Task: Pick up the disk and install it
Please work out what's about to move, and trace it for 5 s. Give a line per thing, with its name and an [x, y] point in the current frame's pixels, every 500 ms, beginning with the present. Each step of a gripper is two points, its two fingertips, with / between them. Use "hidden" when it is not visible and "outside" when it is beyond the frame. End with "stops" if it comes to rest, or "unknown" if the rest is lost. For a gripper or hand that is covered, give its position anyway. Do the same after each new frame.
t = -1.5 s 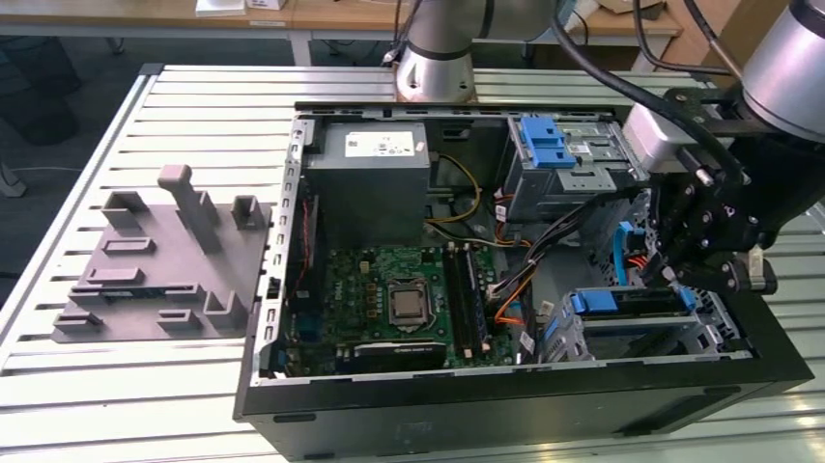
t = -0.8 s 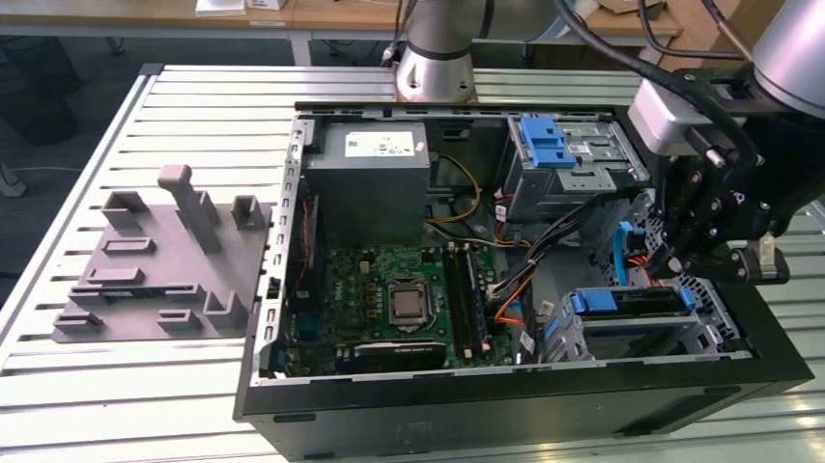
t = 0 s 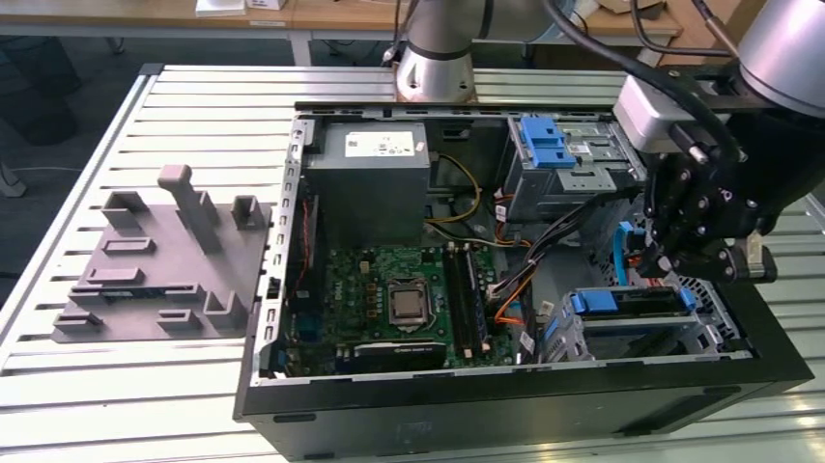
gripper: [653, 271]/[653, 272] [650, 268]/[650, 269] [653, 261]/[653, 261] [646, 260]/[646, 261] [645, 250]/[646, 251] [646, 239]/[647, 240] [644, 234]/[644, 235] [642, 231]/[645, 238] [637, 224]/[644, 237] stops

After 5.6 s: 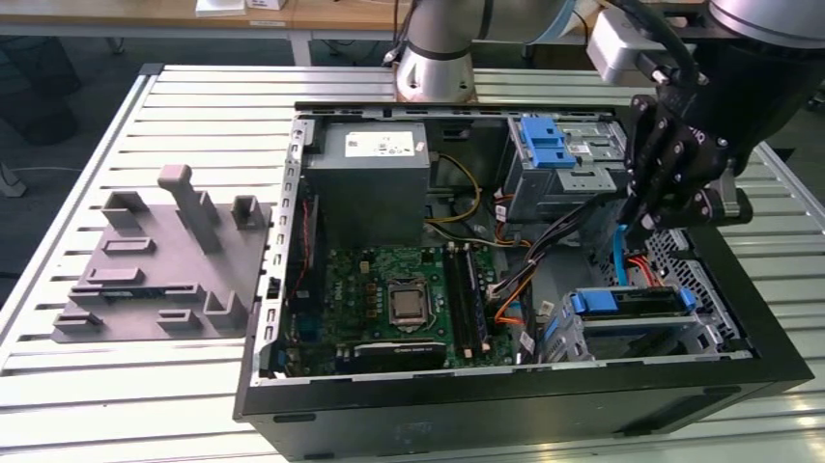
gripper: [630, 223]/[636, 236] [630, 227]/[636, 240] [629, 231]/[635, 243] [633, 237]/[634, 237] [634, 237]/[635, 238] [633, 234]/[636, 241] [632, 233]/[638, 245] [635, 237]/[641, 250] [637, 243]/[640, 249] [642, 245]/[645, 251] [642, 250]/[645, 255]

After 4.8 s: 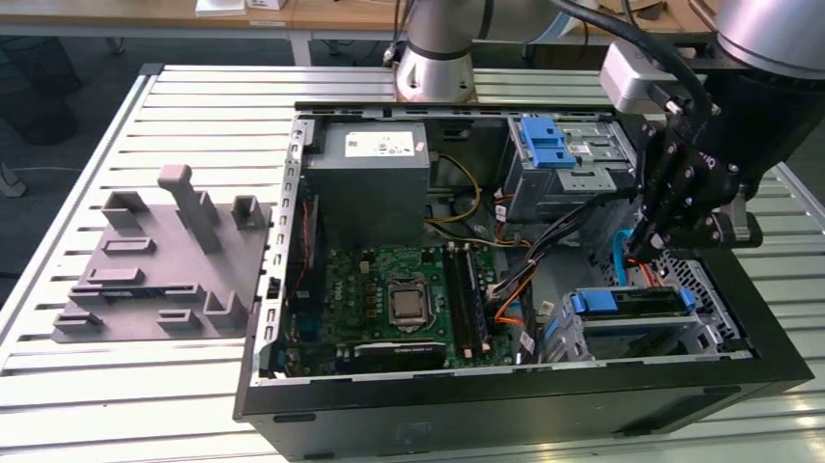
gripper: [643, 247]/[645, 253] [641, 252]/[644, 258] [640, 256]/[642, 262] [640, 256]/[643, 262] [639, 258]/[641, 263] [638, 264]/[640, 270] stops

